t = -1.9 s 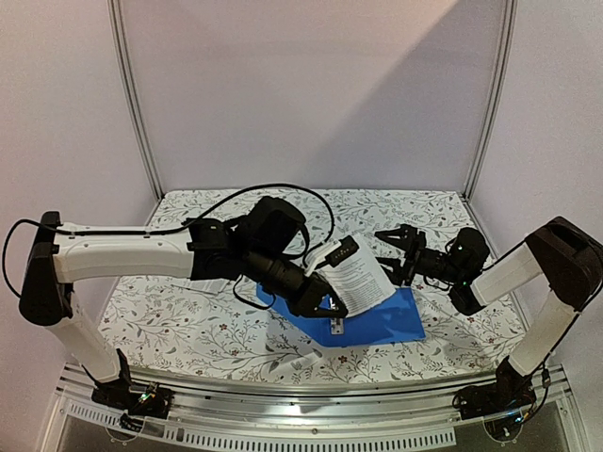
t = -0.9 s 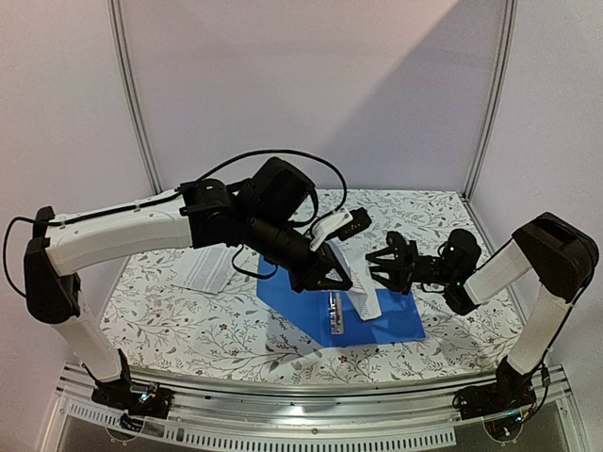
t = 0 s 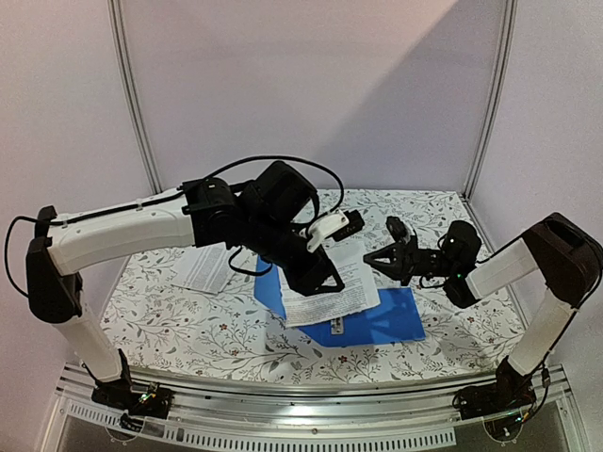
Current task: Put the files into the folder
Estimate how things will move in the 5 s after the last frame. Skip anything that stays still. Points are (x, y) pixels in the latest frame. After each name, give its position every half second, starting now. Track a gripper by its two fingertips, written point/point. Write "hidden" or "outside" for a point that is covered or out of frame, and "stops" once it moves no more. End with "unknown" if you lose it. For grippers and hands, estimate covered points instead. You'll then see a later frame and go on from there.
printed paper sheet: (326, 284) (350, 305) (371, 320) (380, 315) (381, 315) (374, 315) stops
left gripper: (343, 289)/(343, 285) (295, 236)/(299, 229) (255, 191)/(261, 182) (247, 184)/(254, 175) (247, 185)/(253, 176) (248, 185)/(254, 176) (248, 186)/(254, 177) (241, 186)/(246, 177) (213, 216)/(210, 202) (184, 275)/(189, 256) (186, 297)/(197, 273)
right gripper: (363, 257)/(364, 260) (382, 282)/(383, 286) (400, 302)/(400, 306) (410, 299)/(411, 302) (411, 298)/(412, 301) (404, 298)/(405, 301) (402, 296)/(403, 299) (403, 291)/(405, 293) (397, 273)/(401, 277) (376, 259)/(378, 263) (369, 260)/(370, 263)

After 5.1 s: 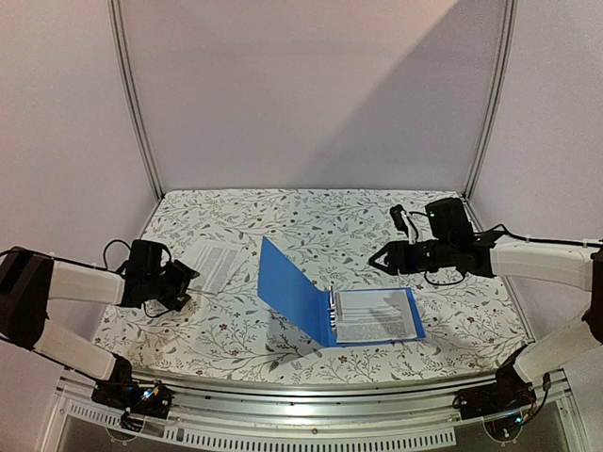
printed paper sheet: (207, 266) (207, 263) (211, 253) (216, 248) (207, 245) (193, 217) (232, 170) (299, 137) (304, 158) (306, 179) (306, 197)
left gripper: (189, 298)/(199, 274) (201, 288)/(204, 268) (195, 272)/(197, 263) (196, 263)/(197, 259) (195, 234)/(195, 231) (190, 194)/(190, 191) (230, 152)/(230, 148) (278, 126)/(278, 122) (281, 148)/(281, 145) (272, 168)/(272, 165) (264, 184)/(264, 181)
right gripper: (368, 260)/(369, 264) (368, 261)/(369, 265) (368, 262)/(370, 267) (369, 263)/(370, 267) (369, 264)/(370, 267) (362, 262)/(363, 266) (342, 236)/(343, 240) (346, 184)/(346, 191) (335, 170)/(331, 195) (343, 167)/(345, 198) (351, 166)/(355, 198)

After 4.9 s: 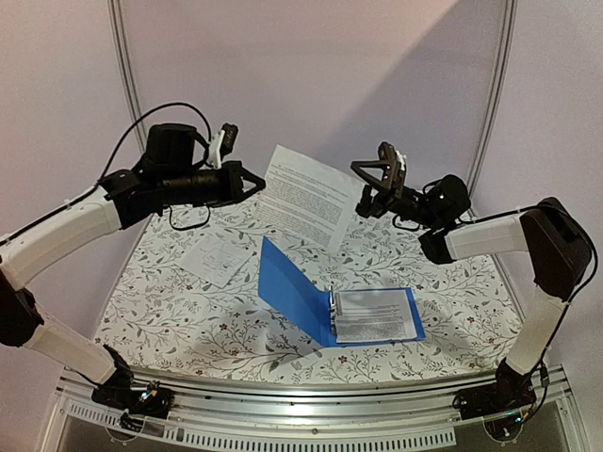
printed paper sheet: (308, 198) (292, 189) (283, 178) (303, 171) (320, 182) (327, 192) (344, 204) (365, 241) (379, 293) (379, 309) (377, 309)
left gripper: (265, 186)/(265, 183) (264, 174)/(264, 171) (273, 159)/(273, 156) (292, 151)/(292, 147) (299, 162)/(299, 159) (296, 176)/(296, 172) (271, 178)/(272, 173) (235, 187)/(238, 179) (220, 205)/(223, 198) (221, 200)/(224, 193) (223, 200)/(225, 193)
right gripper: (351, 165)/(359, 201) (350, 171)/(339, 193) (346, 179)/(335, 202) (340, 187)/(331, 212) (341, 186)/(339, 211) (343, 193)/(346, 206) (354, 205)/(355, 209) (374, 236)/(374, 240) (391, 286)/(392, 290) (395, 302)/(396, 306) (389, 301)/(390, 305)

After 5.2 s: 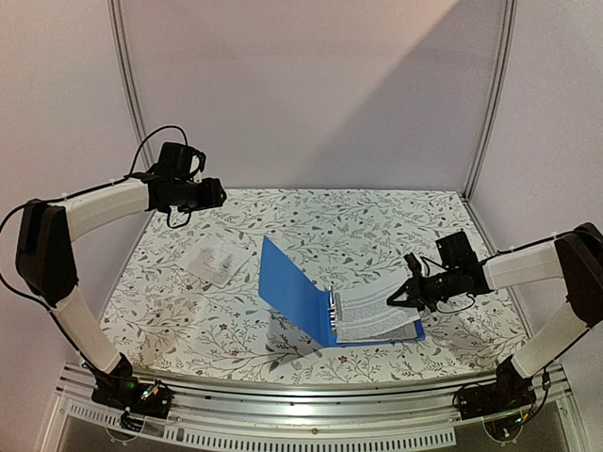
handwritten paper sheet: (214, 260) (214, 260) (214, 260) (214, 260) (214, 260) (214, 260) (214, 260) (214, 260) (221, 258) stops
left gripper: (223, 200)/(226, 193) (224, 200)/(227, 193) (224, 200)/(227, 193) (225, 200)/(228, 193) (224, 200)/(227, 195) (212, 226)/(217, 219) (172, 261)/(189, 248) (174, 262)/(187, 252) (181, 263)/(188, 255) (186, 264)/(192, 257) (187, 266)/(191, 259)
right gripper: (386, 300)/(387, 304) (382, 303)/(382, 307) (382, 304)/(382, 308) (387, 301)/(388, 305) (397, 289)/(399, 292) (369, 248)/(370, 252) (349, 248)/(350, 252) (350, 257)/(351, 261) stops

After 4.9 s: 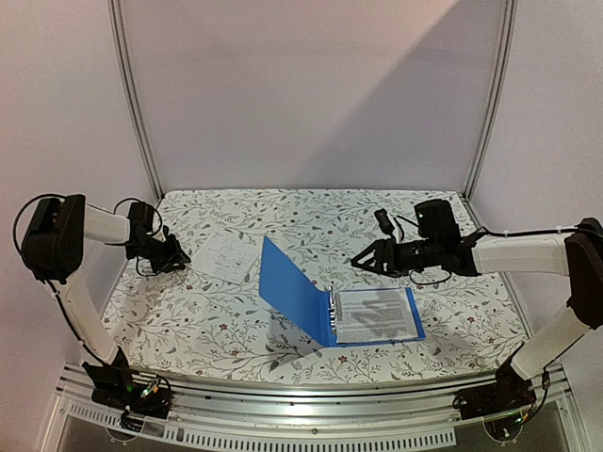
handwritten paper sheet: (225, 257) (227, 256) (222, 263) (207, 288) (203, 315) (200, 323) (200, 325) (204, 324) (211, 322) (216, 316) (209, 308)
blue folder: (334, 305) (334, 305) (334, 305) (334, 305) (334, 305) (334, 305) (334, 305) (334, 305) (341, 305) (347, 305) (347, 305)
left gripper: (186, 267)/(191, 260) (190, 263)/(192, 258) (185, 260)/(185, 257) (170, 277)/(169, 274) (164, 313)/(164, 310) (160, 316)/(159, 313) (159, 315)/(159, 312) (156, 298)/(161, 294) (152, 301)/(167, 290) (163, 308)/(175, 288) (165, 300)/(170, 287)
right gripper: (351, 260)/(351, 264) (351, 260)/(351, 264) (345, 266)/(345, 270) (322, 285)/(319, 294) (290, 307)/(281, 328) (233, 329)/(230, 353) (209, 330)/(208, 352) (220, 322)/(218, 341) (229, 314)/(225, 335) (227, 302)/(225, 329) (224, 301)/(221, 329)

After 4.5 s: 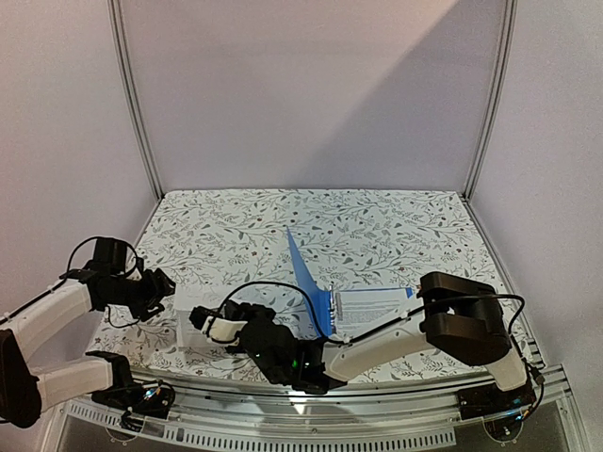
handwritten paper sheet: (216, 315) (209, 308) (201, 285) (191, 237) (201, 208) (236, 212) (264, 217) (321, 210) (384, 238) (397, 294) (393, 311)
blue folder: (348, 305) (347, 305) (345, 304) (339, 305) stops
left gripper: (165, 308)/(175, 287) (165, 299)/(169, 287) (163, 273)/(164, 266) (158, 220)/(159, 213) (164, 188)/(164, 178) (190, 188)/(189, 175) (218, 184)/(217, 176) (237, 191)/(237, 184) (232, 191)/(236, 184) (207, 200)/(211, 192) (205, 199)/(208, 193)
right gripper: (227, 301)/(224, 329) (224, 301)/(221, 329) (222, 295)/(218, 327) (223, 282)/(216, 321) (265, 244)/(252, 278) (312, 212)/(298, 230) (309, 216)/(305, 224) (343, 206)/(343, 210) (396, 225)/(397, 230) (408, 278)/(409, 282) (406, 296)/(407, 300)

